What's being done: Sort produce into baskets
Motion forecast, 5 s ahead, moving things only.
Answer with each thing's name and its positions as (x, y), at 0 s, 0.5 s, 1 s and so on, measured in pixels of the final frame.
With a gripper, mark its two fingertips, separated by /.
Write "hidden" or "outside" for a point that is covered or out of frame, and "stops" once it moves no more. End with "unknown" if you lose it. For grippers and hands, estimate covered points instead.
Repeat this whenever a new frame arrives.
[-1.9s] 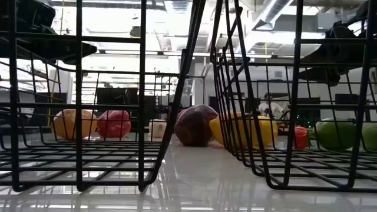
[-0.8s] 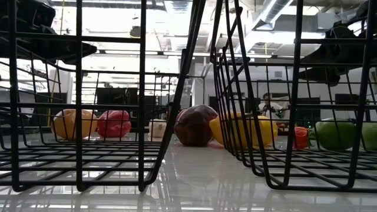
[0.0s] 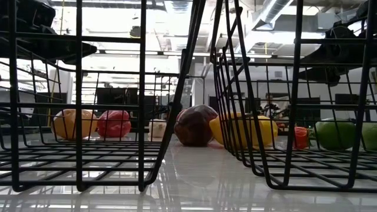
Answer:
robot's left gripper: (95, 50)/(91, 48) (95, 50)/(91, 48) (95, 50)/(91, 48) (95, 50)/(91, 48) (95, 37)/(91, 35) (94, 20)/(89, 13) (100, 32)/(98, 26) (116, 50)/(117, 47) (125, 85)/(130, 80) (123, 106)/(134, 101) (121, 91)/(133, 88)
robot's right gripper: (292, 66)/(293, 77) (292, 66)/(293, 77) (292, 66)/(293, 77) (292, 66)/(293, 77) (292, 66)/(293, 77) (292, 66)/(293, 77) (292, 64)/(293, 77) (290, 48)/(291, 67) (284, 52)/(282, 70) (272, 53)/(270, 68) (273, 58)/(271, 71)

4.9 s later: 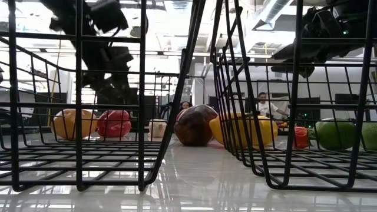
red bell pepper: (114, 124) (114, 124) (114, 124) (112, 124) (111, 105) (125, 16) (92, 12) (115, 69) (133, 114) stops
yellow potato: (74, 124) (74, 124) (74, 124) (74, 124) (74, 124) (74, 124) (74, 124) (74, 124) (74, 124) (72, 124) (61, 123)
robot's left gripper: (119, 101)/(131, 98) (119, 86)/(128, 84) (117, 105)/(127, 109) (112, 119)/(119, 130) (113, 100)/(117, 107) (134, 29)/(131, 5) (111, 36)/outside (105, 38)/(98, 6) (72, 55)/(76, 48) (71, 93)/(88, 85) (69, 120)/(91, 118)

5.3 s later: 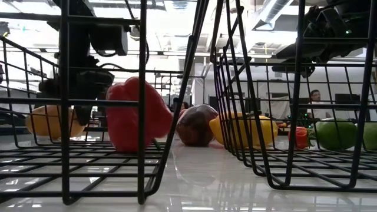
yellow potato: (55, 122) (49, 120) (123, 51) (116, 74) (109, 98) (107, 114) (112, 119) (115, 122) stops
white garlic bulb: (158, 129) (158, 129) (158, 129) (158, 129) (158, 129) (158, 129) (158, 129) (158, 129) (158, 129) hidden (176, 24)
robot's left gripper: (68, 124)/(84, 125) (70, 119)/(78, 120) (134, 50)/(141, 43) (153, 6)/outside (153, 42)/(162, 23) (157, 92)/(161, 89) (164, 116)/(163, 118) (157, 130)/(155, 135) (157, 130)/(156, 133) (167, 78)/(168, 76) (189, 20)/(189, 6)

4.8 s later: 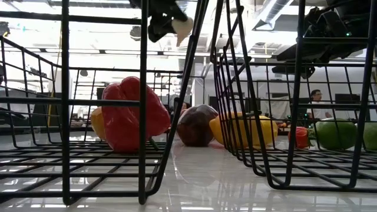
white garlic bulb: (181, 28) (168, 18) (155, 7) (148, 2) (149, 4) (151, 7) (153, 23) (157, 60) (161, 96) (160, 104) (156, 105)
robot's left gripper: (185, 32)/(186, 21) outside outside (155, 2)/outside (158, 6)/outside (158, 7)/outside (159, 18)/outside (165, 26)/(169, 10) (177, 87)/(188, 82) (186, 109)/(197, 108) (184, 117)/(195, 118)

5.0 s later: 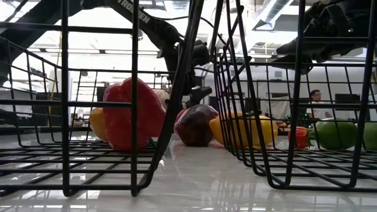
yellow potato: (114, 123) (114, 123) (114, 123) (114, 123) (114, 123) (114, 123) (114, 123) (107, 123) (103, 122) stops
green cucumber: hidden hidden hidden hidden (199, 98) (193, 31) hidden (68, 110) (63, 115) (55, 124) (52, 127)
robot's left gripper: (184, 117)/(195, 118) (184, 123)/(196, 123) (181, 132)/(192, 134) (186, 132)/(191, 133) (186, 112)/(191, 113) (184, 40)/(186, 36) outside (137, 15)/(139, 6) (179, 70)/(187, 67) (204, 93)/(214, 93) (208, 118)/(219, 126)

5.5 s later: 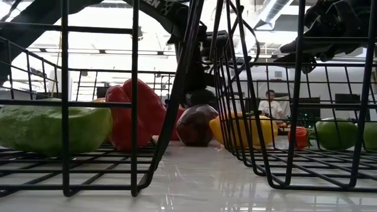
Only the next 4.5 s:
green cucumber: (52, 127) (52, 127) (52, 127) (52, 127) (50, 128) (47, 128) (44, 128) (44, 128) (44, 128) (41, 126)
orange-red tomato: hidden (187, 16) (147, 13) (145, 82) (147, 98) (147, 97) (147, 97) (147, 97) (147, 97) hidden
red bell pepper: (176, 125) (173, 125) (173, 125) (173, 125) (170, 124) (167, 122) (163, 121) (156, 42) (150, 28) (111, 72)
robot's left gripper: (191, 119)/(197, 127) (198, 42)/(206, 34) (155, 24)/outside (163, 49)/(172, 38) (161, 101)/(171, 94) (168, 130)/(173, 127) (163, 112)/(165, 110) (168, 24)/outside (153, 32)/(153, 11) (163, 37)/(173, 30)

